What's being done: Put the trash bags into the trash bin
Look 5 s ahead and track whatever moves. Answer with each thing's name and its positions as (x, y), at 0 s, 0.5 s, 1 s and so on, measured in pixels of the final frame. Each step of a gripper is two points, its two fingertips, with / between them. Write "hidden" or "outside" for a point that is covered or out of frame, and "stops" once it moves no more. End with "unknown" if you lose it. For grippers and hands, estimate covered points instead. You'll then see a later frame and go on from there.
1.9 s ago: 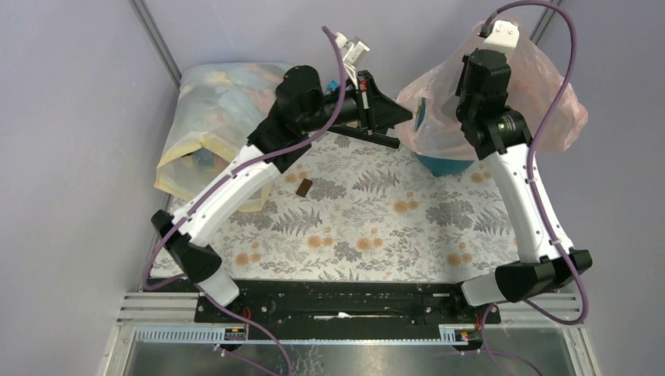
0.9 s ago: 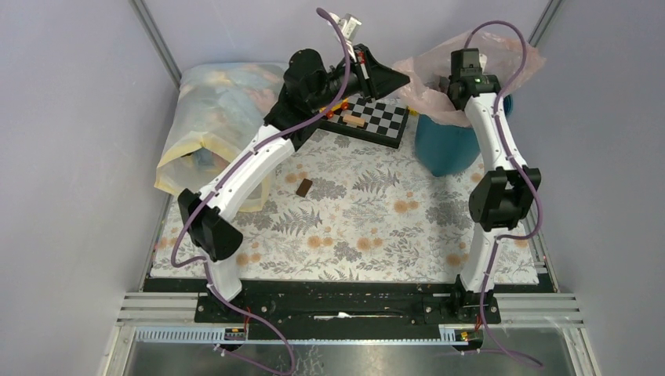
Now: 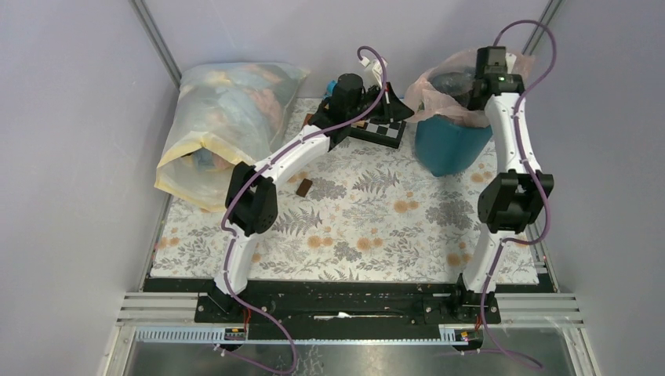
pink translucent trash bag: (461, 89) (457, 91) (456, 93) (455, 93) (448, 98) (410, 127) (368, 139) (357, 139) (355, 143) (351, 150) (347, 155)
teal trash bin: (457, 123) (457, 123) (457, 123) (457, 123) (442, 128) (407, 156) (364, 165) (353, 164) stops
robot's left gripper: (413, 111)/(413, 111) (411, 108)/(411, 108) (409, 106)/(409, 106) (408, 109)/(408, 109) (405, 109)/(405, 109) (380, 120)/(380, 120) (347, 138)/(347, 138) (328, 146)/(328, 146) (318, 170)/(318, 170) (308, 192)/(308, 192) (302, 211)/(302, 211)
robot's right gripper: (481, 113)/(486, 114) (489, 103)/(515, 111) (483, 127)/(509, 138) (484, 127)/(497, 133) (486, 126)/(487, 126) (460, 141)/(461, 141) (405, 157)/(406, 158) (389, 142)/(405, 152) (390, 127)/(418, 129) (384, 118)/(407, 116) (392, 120)/(393, 120)

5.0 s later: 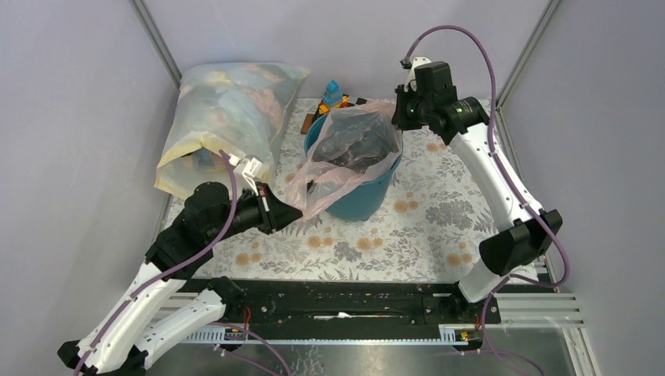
pink translucent trash bag: (347, 156) (348, 162) (349, 164) (351, 157) (350, 154) (349, 154) (347, 155) (348, 153) (349, 150) (352, 141) (354, 143)
robot's left gripper: (303, 211)/(303, 211) (297, 218)/(297, 218) (292, 214)/(292, 214) (290, 179)/(290, 179) (295, 177)/(296, 177) (293, 171)/(293, 171) (294, 172)/(294, 172) (295, 173)/(295, 173) (298, 175)/(298, 175) (298, 164)/(298, 164) (300, 162)/(300, 162)
robot's right gripper: (393, 121)/(394, 121) (415, 145)/(415, 145) (419, 158)/(423, 158) (415, 141)/(425, 141) (408, 144)/(428, 144) (392, 128)/(410, 116) (354, 152)/(361, 124) (335, 132)/(336, 124) (329, 102)/(329, 102) (336, 85)/(336, 85) (350, 94)/(350, 94)

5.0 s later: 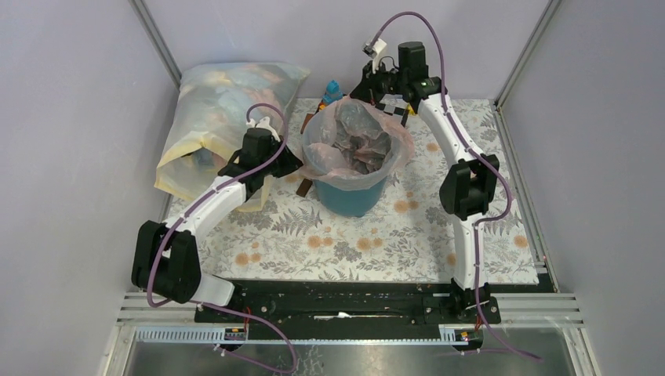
robot's left gripper: (301, 163)/(301, 163) (304, 164)/(304, 164) (303, 163)/(303, 163) (303, 162)/(303, 162) (302, 163)/(302, 163) (302, 171)/(302, 171) (304, 175)/(304, 175) (309, 175)/(309, 175) (281, 170)/(300, 164) (275, 167)/(297, 160) (277, 167)/(297, 161)
robot's right gripper: (351, 95)/(351, 95) (359, 94)/(374, 84) (386, 96)/(405, 88) (400, 132)/(406, 130) (415, 123)/(415, 123) (415, 145)/(415, 145) (401, 165)/(401, 165) (394, 178)/(396, 178) (416, 143)/(427, 145) (366, 119)/(374, 117) (347, 156)/(347, 156)

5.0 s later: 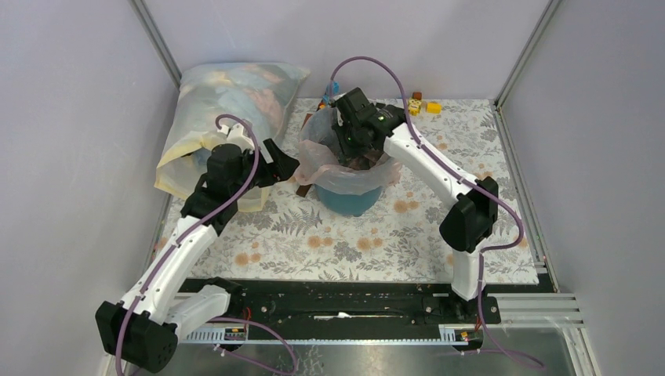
robot's left gripper: (277, 167)/(298, 161) (291, 172)/(306, 167) (298, 177)/(312, 172) (299, 176)/(313, 171) (299, 176)/(313, 171) (300, 179)/(314, 174) (302, 180)/(316, 176) (304, 183)/(318, 178) (304, 183)/(319, 178) (300, 180)/(315, 176) (291, 172)/(306, 167)
robot's right gripper: (347, 157)/(347, 157) (353, 176)/(353, 176) (353, 194)/(353, 194) (349, 202)/(349, 202) (350, 187)/(350, 187) (352, 172)/(356, 170) (350, 178)/(355, 176) (344, 159)/(356, 158) (336, 140)/(357, 140) (383, 114)/(408, 116) (423, 144)/(439, 155)

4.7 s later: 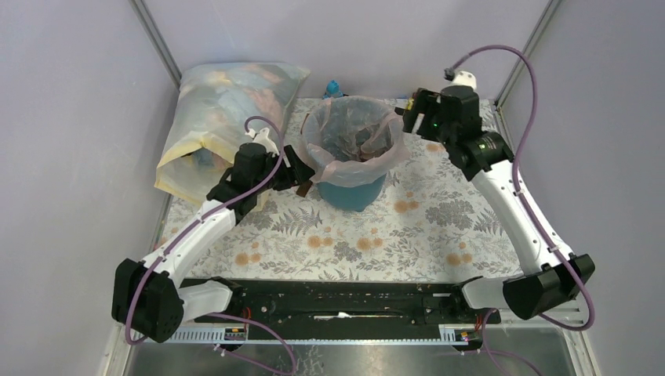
pink translucent trash bag: (353, 141) (353, 141) (353, 142) (352, 142) (359, 142) (373, 142) (387, 141) stops
teal trash bin: (350, 154) (350, 154) (350, 154) (350, 154) (357, 154) (371, 154) (385, 154) stops
robot's left gripper: (297, 175)/(313, 171) (292, 174)/(306, 168) (298, 179)/(311, 174) (296, 178)/(310, 172) (273, 170)/(292, 161) (297, 168)/(315, 160) (329, 163)/(347, 157) (290, 170)/(314, 165) (271, 182)/(300, 181) (257, 185)/(287, 187) (238, 196)/(268, 195)
robot's right gripper: (407, 118)/(433, 124) (408, 146)/(421, 156) (391, 161)/(400, 170) (394, 159)/(409, 172) (418, 153)/(441, 166) (426, 162)/(449, 174) (449, 163)/(474, 181) (459, 182)/(482, 201) (441, 188)/(470, 194) (435, 193)/(462, 197) (438, 179)/(466, 183)

